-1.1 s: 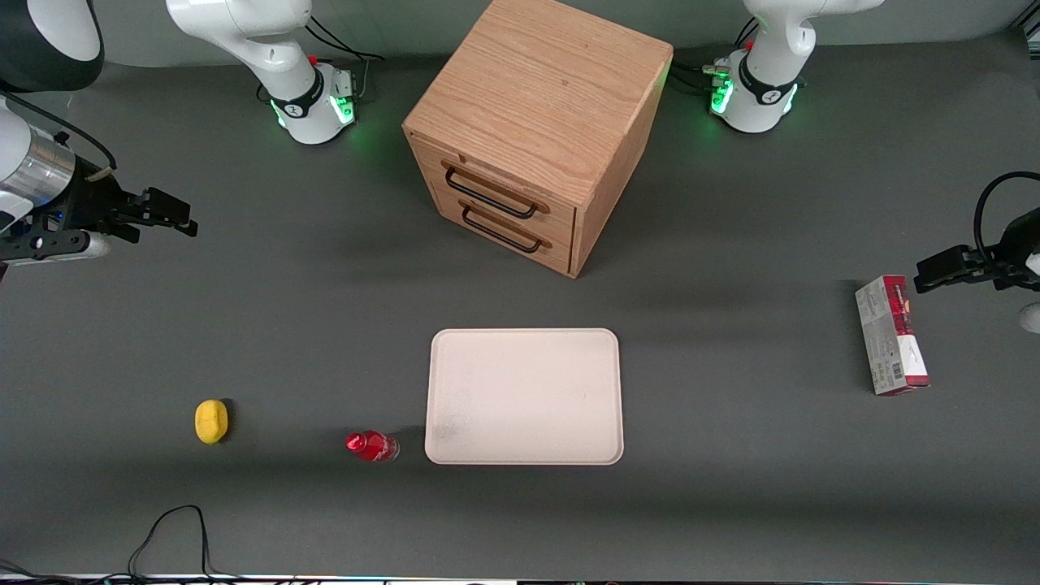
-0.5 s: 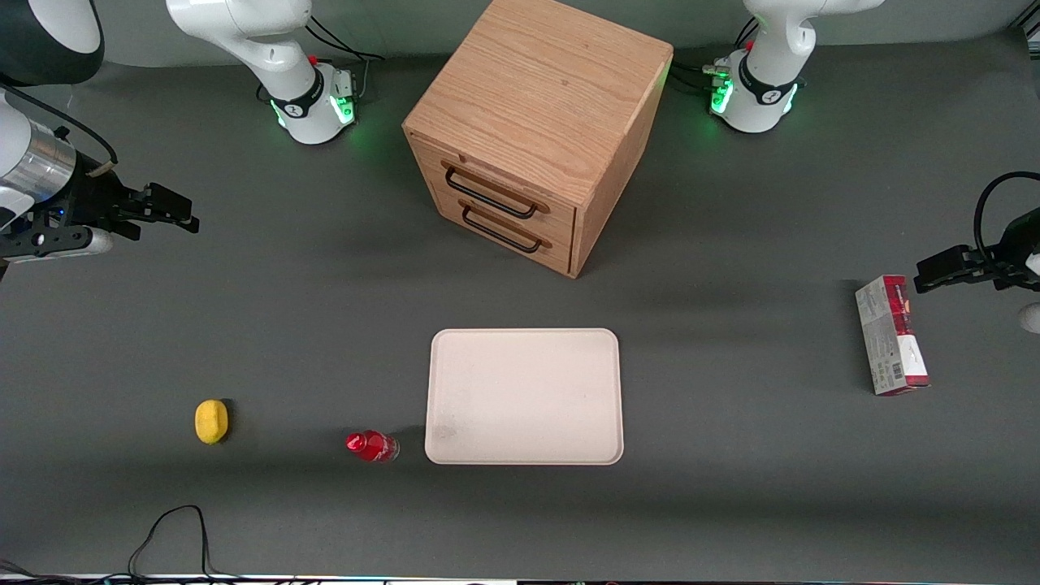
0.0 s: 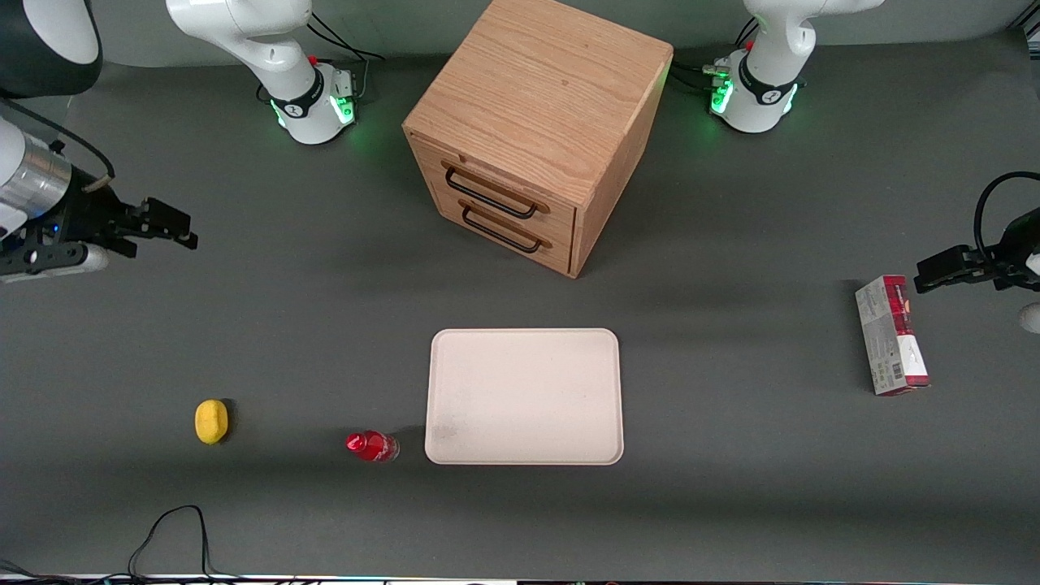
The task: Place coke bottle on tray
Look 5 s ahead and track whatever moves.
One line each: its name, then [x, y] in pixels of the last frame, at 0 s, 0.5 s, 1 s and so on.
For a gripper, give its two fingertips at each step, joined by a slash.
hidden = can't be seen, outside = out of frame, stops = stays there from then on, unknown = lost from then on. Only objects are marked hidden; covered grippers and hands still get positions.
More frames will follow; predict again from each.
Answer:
red coke bottle: [372, 445] [372, 445] [372, 445] [372, 445] [373, 445] [374, 445] [363, 425] [325, 369] [307, 314] [343, 314] [386, 353]
gripper: [139, 255]/[195, 247] [210, 346]/[268, 341] [274, 399]/[330, 396] [326, 436]/[377, 434] [331, 444]/[381, 441] [346, 443]/[373, 444] [347, 430]/[363, 431] [279, 363]/[299, 364] [270, 293]/[289, 292] [304, 305]/[323, 305] [382, 358]/[400, 362]

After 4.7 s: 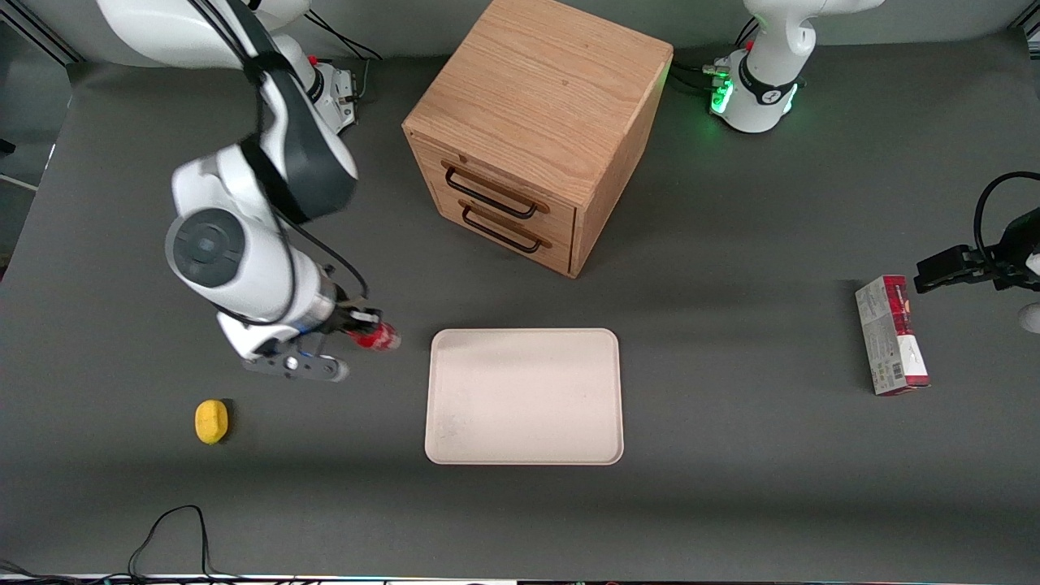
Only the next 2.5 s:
red coke bottle: [374, 336] [396, 368] [419, 400] [440, 431] stops
gripper: [349, 328]/[366, 330] [401, 396]/[418, 401] [415, 420]/[431, 426] [417, 421]/[435, 427] [397, 412]/[444, 428] [319, 372]/[373, 380]

